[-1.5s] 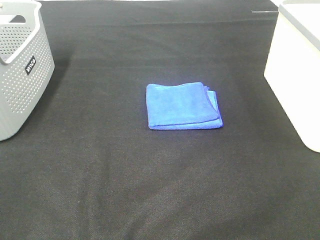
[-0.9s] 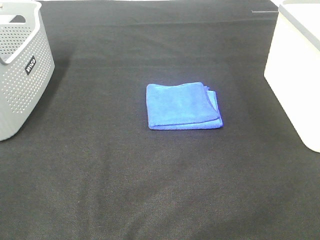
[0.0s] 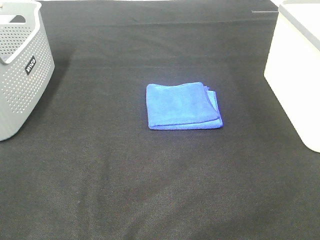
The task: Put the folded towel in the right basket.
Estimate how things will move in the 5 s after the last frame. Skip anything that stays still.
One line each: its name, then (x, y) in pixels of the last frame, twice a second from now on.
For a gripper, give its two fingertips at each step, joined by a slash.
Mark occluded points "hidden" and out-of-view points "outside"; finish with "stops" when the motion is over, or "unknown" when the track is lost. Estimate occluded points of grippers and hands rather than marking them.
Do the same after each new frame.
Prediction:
black robot gripper: outside outside outside outside outside outside outside (202, 58)/(247, 71) (195, 82)/(235, 90) (201, 88)/(237, 94) (202, 103)/(237, 110)

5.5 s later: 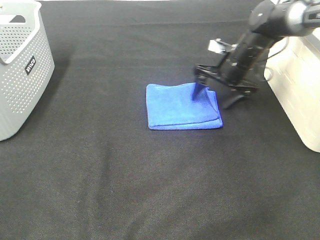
folded blue towel: (183, 106) (174, 107) (169, 103) (196, 23) hidden hidden hidden hidden hidden hidden hidden
black robot gripper: (194, 100)/(225, 108) (177, 106)/(194, 108) (167, 96)/(177, 97) outside outside outside outside outside outside outside outside

